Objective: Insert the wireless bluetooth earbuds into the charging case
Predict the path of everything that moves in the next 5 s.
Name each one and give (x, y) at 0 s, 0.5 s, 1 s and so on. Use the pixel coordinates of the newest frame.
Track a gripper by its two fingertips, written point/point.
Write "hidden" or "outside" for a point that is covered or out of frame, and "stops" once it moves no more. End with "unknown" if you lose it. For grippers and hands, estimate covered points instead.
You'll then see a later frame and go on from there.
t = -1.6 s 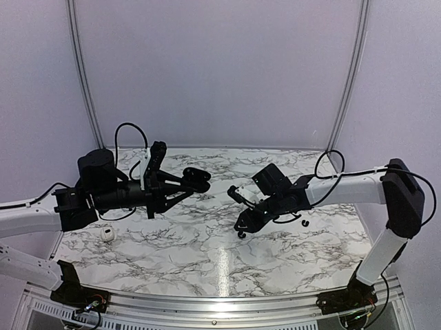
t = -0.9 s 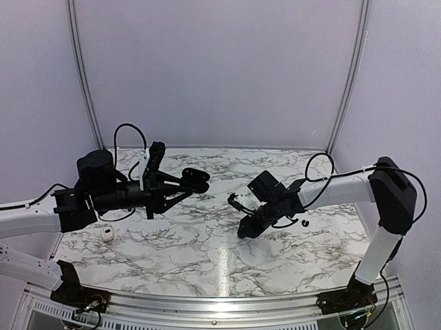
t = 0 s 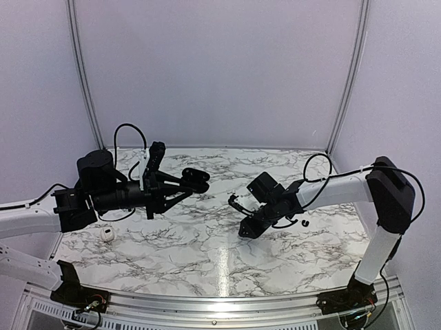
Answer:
robot's right gripper: (240, 235)/(244, 231) (243, 233)/(245, 232) (248, 228)/(248, 228) (247, 229)/(249, 227) (247, 229)/(248, 229) (250, 226)/(252, 225) (247, 229)/(251, 227) (248, 228)/(252, 225) (247, 227)/(253, 223) (242, 231)/(246, 228) (239, 233)/(243, 230)

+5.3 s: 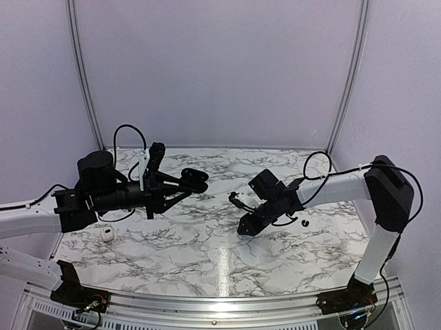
black charging case: (195, 181) (195, 181) (195, 182) (188, 186) (178, 195) (182, 208) (185, 214) (188, 215) (188, 217) (188, 216) (186, 213)
black earbud: hidden hidden (245, 226) (245, 208) (238, 191) (218, 210) (203, 217) (196, 217) hidden hidden hidden
robot's left gripper: (187, 185)/(190, 191) (187, 185)/(190, 191) (187, 185)/(190, 191) (183, 194)/(185, 201) (171, 198)/(171, 208) (176, 212)/(176, 222) (178, 215)/(178, 226) (179, 216)/(179, 226) (180, 217)/(180, 227) (179, 216)/(179, 226) (177, 214)/(178, 224)
robot's right gripper: (239, 233)/(243, 230) (241, 231)/(245, 228) (245, 228)/(246, 227) (247, 205)/(248, 205) (248, 191)/(248, 189) (219, 219)/(219, 217) (208, 219)/(208, 218) (202, 220)/(202, 219) (198, 220)/(198, 219) (197, 222)/(197, 221) (193, 222)/(194, 217)

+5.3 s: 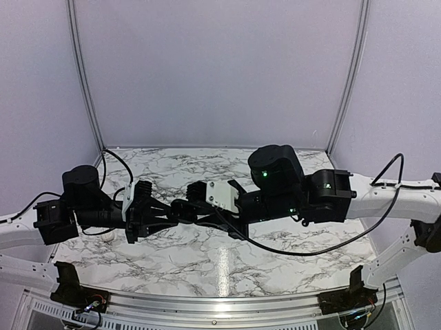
black earbud: (305, 223) (305, 223) (305, 223) (305, 223) (305, 223) (305, 223) (305, 223) (305, 223) (305, 223) (289, 225) (244, 233)
robot's right gripper: (196, 223)/(196, 214) (215, 214)/(217, 201) (281, 187)/(287, 185) (293, 218)/(302, 215) (295, 218)/(306, 214) (300, 220)/(308, 217) (300, 221)/(310, 218) (302, 220)/(311, 217) (302, 222)/(307, 220) (283, 221)/(286, 220) (223, 233)/(224, 232)

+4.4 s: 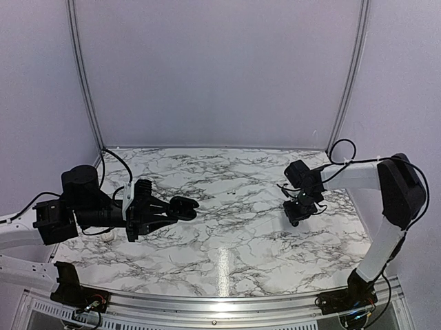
black earbud: (295, 223) (250, 232) (232, 235) stops
robot's right gripper: (289, 221)/(292, 220) (228, 231)/(229, 231) (216, 227)/(222, 224) (224, 222)/(232, 218) (225, 236)/(233, 233) (228, 240)/(236, 237) (223, 225)/(231, 220) (225, 240)/(232, 234) stops

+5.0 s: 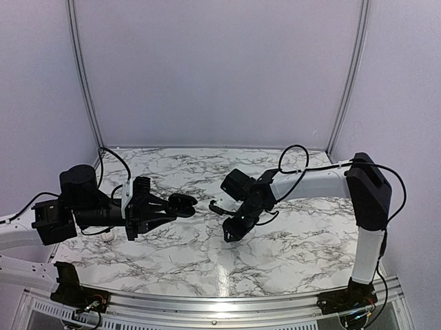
black charging case: (182, 206) (182, 205) (182, 205) (183, 208) (184, 212) stops
black earbud: (232, 238) (234, 236) (235, 230) (227, 191) (214, 186) (189, 204) hidden hidden hidden hidden hidden
robot's left gripper: (174, 207)/(175, 217) (174, 206)/(175, 216) (174, 206)/(175, 216) (175, 208)/(175, 218) (176, 213)/(176, 223) stops
robot's right gripper: (227, 241)/(232, 236) (231, 237)/(235, 234) (235, 233)/(236, 233) (228, 190)/(228, 189) (221, 184)/(221, 183) (189, 209)/(189, 207) (179, 217)/(179, 215) (182, 211)/(182, 209) (177, 217)/(177, 216) (178, 218)/(179, 211) (188, 216)/(191, 189)

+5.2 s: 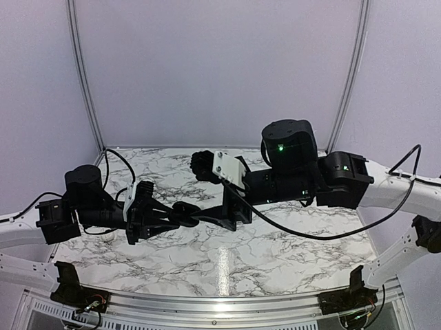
robot's right gripper: (192, 216)/(198, 179) (189, 231)/(190, 202) (189, 230)/(189, 213) (190, 224)/(193, 201) (194, 210)/(199, 191) (196, 207)/(200, 186) (194, 211)/(194, 195) (184, 214)/(185, 206) (184, 208)/(184, 204) (183, 208)/(183, 208) (184, 209)/(184, 209)

